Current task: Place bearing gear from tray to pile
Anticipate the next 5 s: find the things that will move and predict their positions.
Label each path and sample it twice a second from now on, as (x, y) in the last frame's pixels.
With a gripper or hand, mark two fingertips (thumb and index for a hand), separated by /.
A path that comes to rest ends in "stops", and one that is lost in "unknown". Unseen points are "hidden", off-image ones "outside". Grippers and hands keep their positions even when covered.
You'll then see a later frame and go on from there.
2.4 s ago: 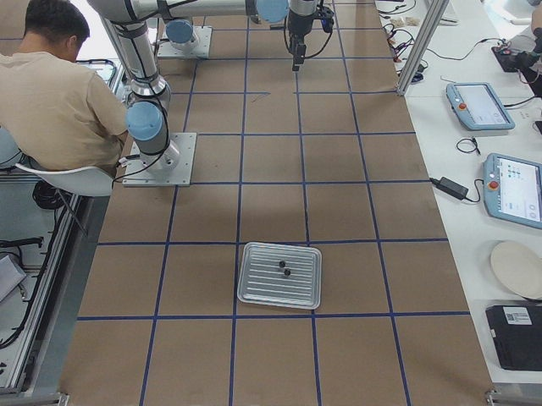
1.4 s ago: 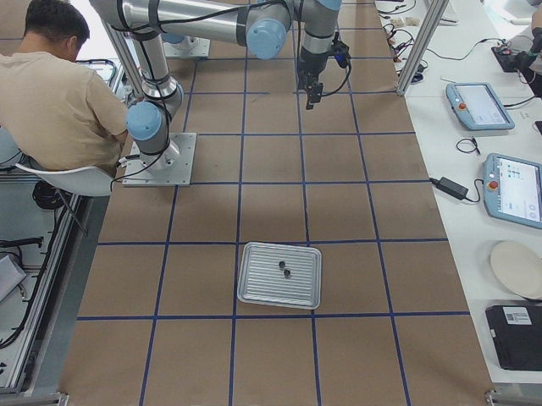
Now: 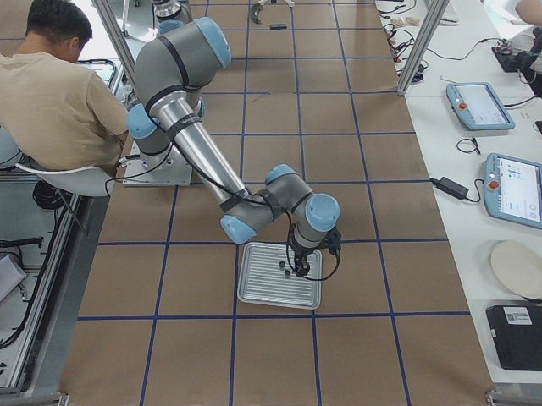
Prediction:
robot's right gripper: (292, 245)/(296, 271) (285, 252)/(287, 277) (283, 257)/(284, 276) (282, 262)/(282, 271) (281, 263)/(281, 270) (279, 258)/(280, 264) stops

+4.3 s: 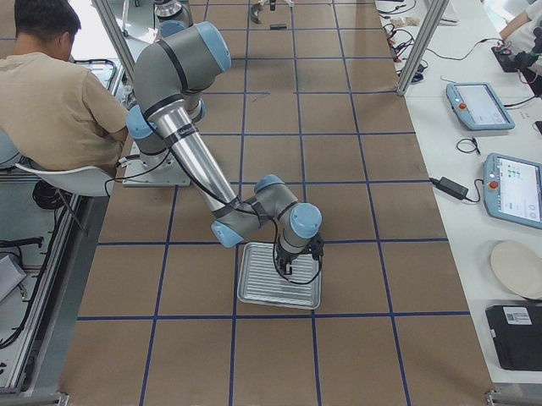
small black bearing gear: (287, 272) (287, 273) (286, 273) (285, 273) (292, 261) (298, 248) (305, 235) (295, 174) (286, 114) (280, 86) (276, 84)
robot's left gripper: (273, 2)/(273, 12) (273, 0)/(275, 9) outside/(274, 8) outside outside outside outside outside stops
robot's right gripper: (279, 261)/(279, 267) (278, 260)/(279, 267) (278, 262)/(279, 269) (278, 262)/(279, 270) (278, 263)/(279, 270) (278, 262)/(279, 268) (294, 227)/(295, 233) (304, 153)/(305, 157) (292, 101)/(291, 105) (274, 79)/(273, 83) (272, 79)/(270, 82)

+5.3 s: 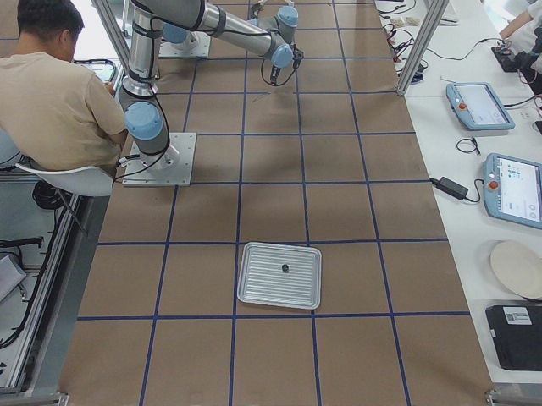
robot's left gripper: outside/(276, 1) outside/(277, 2) outside/(277, 5) (278, 16)/(277, 27) (281, 41)/(279, 52) (281, 62)/(277, 73) (278, 71)/(273, 80) (277, 77)/(273, 85) (274, 82)/(273, 84) (285, 62)/(285, 64) (296, 23)/(295, 25)
robot's right gripper: (273, 81)/(272, 84) (291, 85)/(288, 96) (306, 132)/(307, 150) (298, 204)/(304, 227) (285, 253)/(290, 279) (284, 258)/(288, 284) (284, 256)/(287, 281) (285, 261)/(287, 278) (285, 265)/(286, 273) (297, 242)/(299, 249) (314, 192)/(316, 197)

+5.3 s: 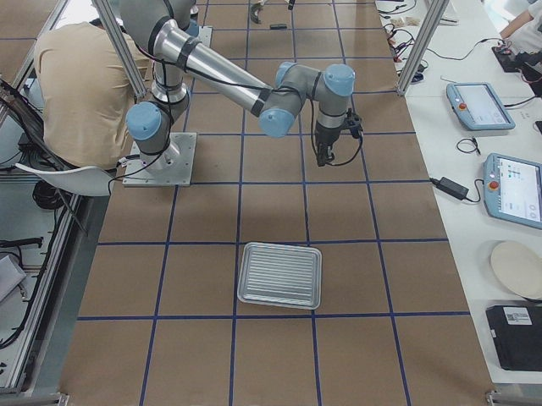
small black bearing gear: (322, 163) (312, 120) (293, 88) (281, 79) (278, 82) stops
robot's left gripper: (290, 10)/(290, 11) (280, 9)/(279, 10) (278, 11)/(277, 13) (275, 11)/(273, 16) (280, 5)/(277, 13) (290, 2)/(287, 11) (297, 20)/(296, 29) (296, 46)/(296, 56) (288, 67)/(286, 78) (281, 73)/(279, 84) (278, 77)/(277, 87)
robot's right gripper: (319, 161)/(321, 166) (313, 117)/(314, 121) (291, 81)/(291, 85) (278, 73)/(278, 76) (276, 77)/(275, 81) (286, 76)/(285, 88) (302, 84)/(304, 99) (314, 75)/(318, 91) (312, 66)/(315, 83) stops

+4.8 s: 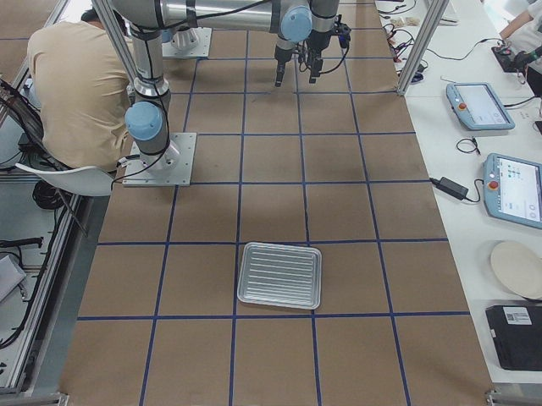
seated person's right hand: outside outside (90, 23)/(87, 16) (81, 19)/(78, 13) (66, 13)/(61, 7) (53, 8)/(46, 2) outside outside outside outside outside
robot's left gripper: (279, 75)/(278, 85) (278, 79)/(277, 87) (281, 80)/(280, 83) (293, 59)/(293, 62) (298, 21)/(298, 24) (285, 7)/(284, 9) (275, 8)/(274, 10) (273, 8)/(273, 10) (272, 10)/(271, 11) (273, 7)/(271, 11) outside/(277, 3)

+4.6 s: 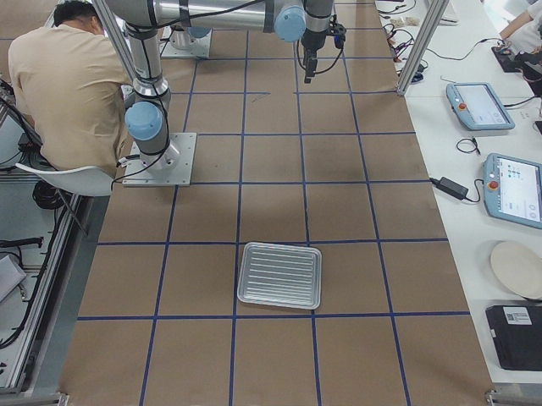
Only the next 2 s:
robot's left gripper: (273, 6)/(271, 10) outside/(280, 1) outside outside outside

